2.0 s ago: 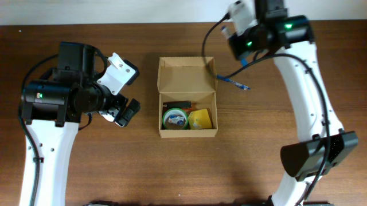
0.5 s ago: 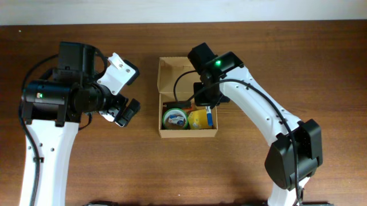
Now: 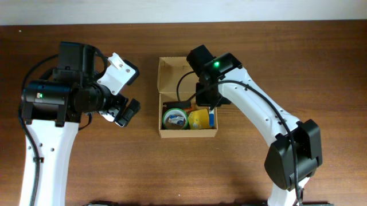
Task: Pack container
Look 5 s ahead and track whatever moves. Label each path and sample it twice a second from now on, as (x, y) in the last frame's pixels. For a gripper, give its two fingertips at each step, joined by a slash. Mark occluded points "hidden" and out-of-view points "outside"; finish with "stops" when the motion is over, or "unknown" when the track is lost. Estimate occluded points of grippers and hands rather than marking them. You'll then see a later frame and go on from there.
white marker with blue cap: (211, 112) (212, 115) (214, 117) (217, 121) (217, 122) (217, 122) (217, 122) (215, 121) stops
robot's right gripper: (211, 104)/(211, 104) (212, 106)/(212, 106) (215, 110)/(215, 110) (216, 111)/(216, 111) (216, 112)/(217, 112) (214, 112)/(219, 112) (214, 113)/(218, 112) (215, 110)/(215, 110) (215, 110)/(215, 110) (210, 89)/(210, 89) (247, 60)/(247, 60)

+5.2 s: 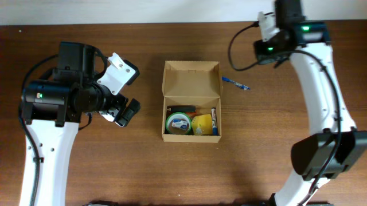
blue ballpoint pen: (236, 84) (236, 84) (236, 84) (236, 84) (235, 83) (233, 79) (235, 68) (217, 77) (187, 112) (186, 123) (193, 122)
robot's right gripper: (259, 54)/(264, 53) (250, 68)/(268, 60) (237, 83)/(252, 71) (233, 88)/(245, 76) (236, 85)/(239, 81) (237, 82)/(238, 82) (243, 64)/(244, 64) (224, 85)/(224, 85) (195, 120)/(195, 119) (197, 126)/(197, 126) (197, 131)/(199, 121)

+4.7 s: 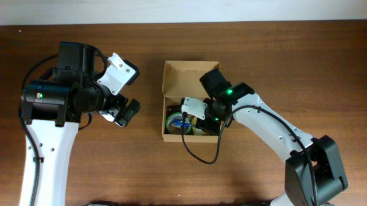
blue ballpoint pen: (186, 125) (198, 121) stops
robot's left gripper: (111, 89)/(138, 109) (111, 89)/(138, 109) (111, 89)/(138, 109) (111, 88)/(138, 108) (116, 69)/(144, 90) (131, 51)/(156, 63) (138, 66)/(146, 65) (155, 71)/(155, 71) (170, 71)/(170, 71) (171, 62)/(171, 62) (170, 54)/(170, 54)
robot's right gripper: (197, 127)/(197, 126) (197, 130)/(199, 121) (192, 109)/(192, 109) (210, 86)/(210, 86) (251, 70)/(251, 70) (243, 73)/(243, 73) (238, 75)/(238, 75) (228, 79)/(228, 79) (218, 79)/(218, 79) (215, 76)/(215, 76) (217, 66)/(217, 66)

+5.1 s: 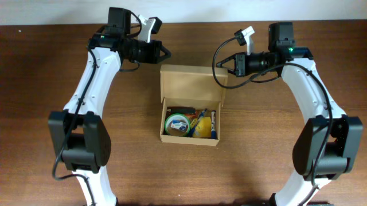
cardboard box with lid: (192, 105) (191, 116) (190, 121) stops
robot's left gripper: (171, 53)/(171, 53) (171, 71)/(171, 71) (167, 84)/(167, 84) (168, 105)/(168, 105) (170, 121)/(170, 121) (171, 122)/(171, 122) (145, 97)/(145, 97) (149, 115)/(149, 115) (151, 115)/(151, 115) (151, 115)/(151, 115) (144, 112)/(144, 112)
robot's right gripper: (217, 66)/(217, 66) (210, 90)/(210, 90) (219, 99)/(219, 99) (212, 119)/(212, 119) (211, 133)/(211, 133) (211, 133)/(211, 133) (227, 103)/(227, 103) (231, 115)/(231, 115) (219, 113)/(219, 113) (218, 107)/(218, 107) (231, 97)/(231, 97)

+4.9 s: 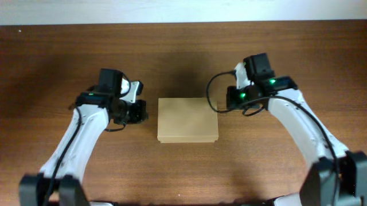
robot's left gripper: (146, 115)/(146, 115) (136, 115)/(141, 117) (118, 117)/(149, 128) (115, 117)/(147, 128) (98, 136)/(135, 152) (103, 158)/(137, 173) (105, 157)/(138, 170) (106, 157)/(138, 169) (96, 157)/(130, 165) (84, 158)/(120, 162) (89, 157)/(123, 162)
robot's right gripper: (228, 101)/(228, 101) (240, 106)/(247, 106) (234, 111)/(263, 109) (230, 110)/(258, 109) (227, 110)/(254, 110) (235, 118)/(263, 118) (237, 126)/(267, 126) (239, 131)/(268, 131) stops

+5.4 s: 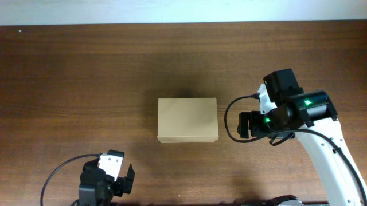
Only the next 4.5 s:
robot's right gripper: (239, 131)/(268, 131) (239, 131)/(268, 131) (239, 131)/(268, 131) (240, 130)/(269, 130) (242, 125)/(271, 120) (241, 147)/(267, 141) (242, 145)/(268, 139) stops

